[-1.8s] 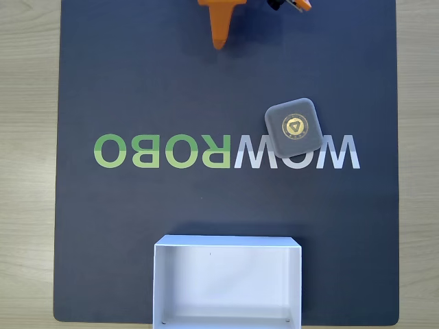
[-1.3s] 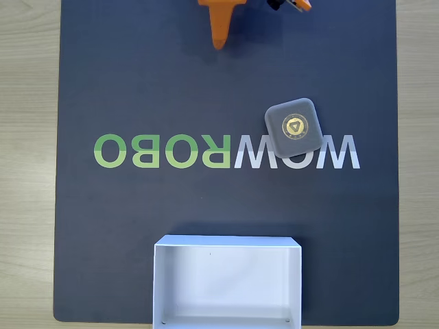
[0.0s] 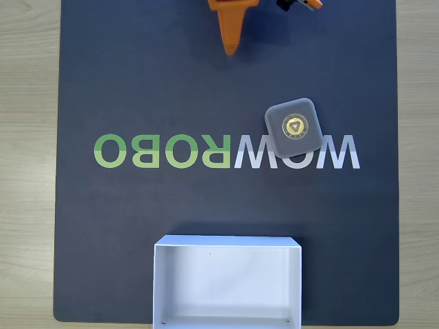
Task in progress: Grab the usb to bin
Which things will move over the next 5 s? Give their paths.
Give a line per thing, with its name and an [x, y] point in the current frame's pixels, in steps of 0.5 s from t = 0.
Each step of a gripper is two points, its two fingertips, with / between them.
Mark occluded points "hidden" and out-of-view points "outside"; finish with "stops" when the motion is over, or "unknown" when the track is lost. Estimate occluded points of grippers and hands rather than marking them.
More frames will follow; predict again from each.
gray USB case with gold emblem: [294, 128] [294, 128] [294, 128] [294, 128] [294, 128] [294, 128] [293, 128] [290, 127] [290, 136] [277, 157] [244, 238]
gripper: [228, 46]/[228, 47] [253, 61]/[254, 62] [264, 62]/[266, 64] [279, 86]/[285, 93] [283, 74]/[319, 118] [280, 84]/[313, 125] [280, 92]/[311, 131] [279, 93]/[301, 121] [285, 96]/[310, 125] [262, 117]/[293, 158] [242, 216]/[264, 262]

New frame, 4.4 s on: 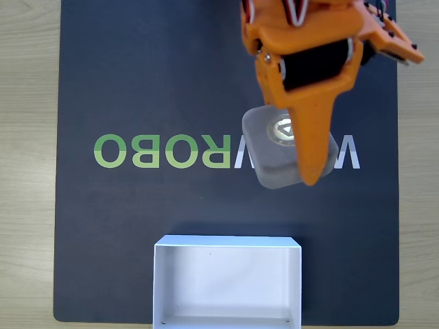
gray USB case with gold emblem: [290, 143] [246, 221] [241, 278] [242, 286] [243, 283] [244, 279] stops
gripper: [278, 109]/[310, 147] [239, 197]/[261, 244] [244, 243]/[263, 286] [245, 256]/[264, 298] [245, 256]/[264, 299] [245, 255]/[277, 325] [213, 252]/[219, 294] [218, 102]/[219, 105] [222, 57]/[223, 59] [224, 46]/[224, 47] [221, 40]/[222, 41]

